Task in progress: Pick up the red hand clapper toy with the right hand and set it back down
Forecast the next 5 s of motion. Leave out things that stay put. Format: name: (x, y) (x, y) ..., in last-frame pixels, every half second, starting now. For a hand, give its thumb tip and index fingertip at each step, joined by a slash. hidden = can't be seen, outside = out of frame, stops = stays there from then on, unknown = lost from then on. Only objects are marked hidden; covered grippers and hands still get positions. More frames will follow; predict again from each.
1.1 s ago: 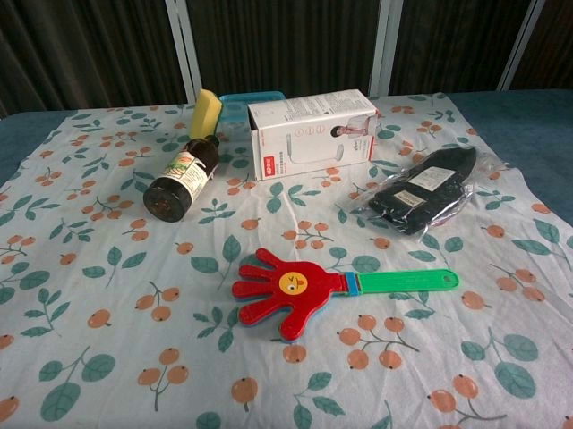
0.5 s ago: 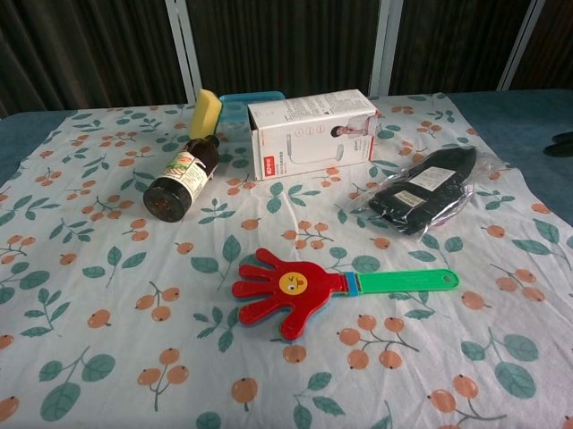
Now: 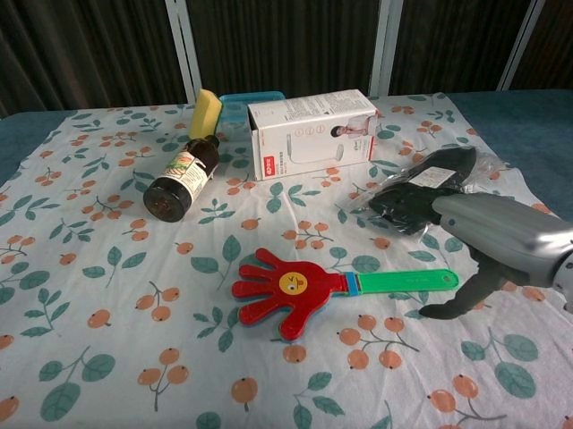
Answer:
red hand clapper toy with green handle: (324, 288) (324, 288) (324, 288) (322, 285) (310, 266) (332, 177) (351, 125) (338, 156) (422, 35) (367, 82) (301, 239)
right robot hand: (421, 312)/(372, 205) (389, 302)/(364, 250) (378, 298)/(363, 269) (373, 295)/(361, 268) (362, 277)/(353, 250) (377, 208)/(368, 198) (396, 171)/(385, 167) (393, 195)/(381, 175) (452, 102)/(433, 113) (407, 147)/(393, 160) (356, 252)/(347, 228)

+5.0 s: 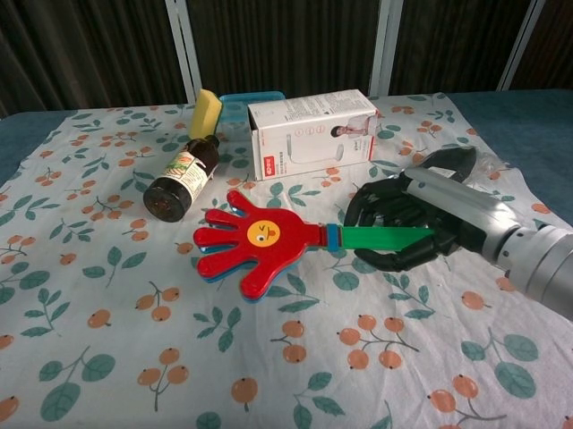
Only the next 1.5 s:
red hand clapper toy with green handle: (301, 239) (309, 274) (313, 289) (313, 289)
right robot hand: (356, 252)/(347, 228) (402, 275)/(376, 216) (467, 281)/(417, 167) outside

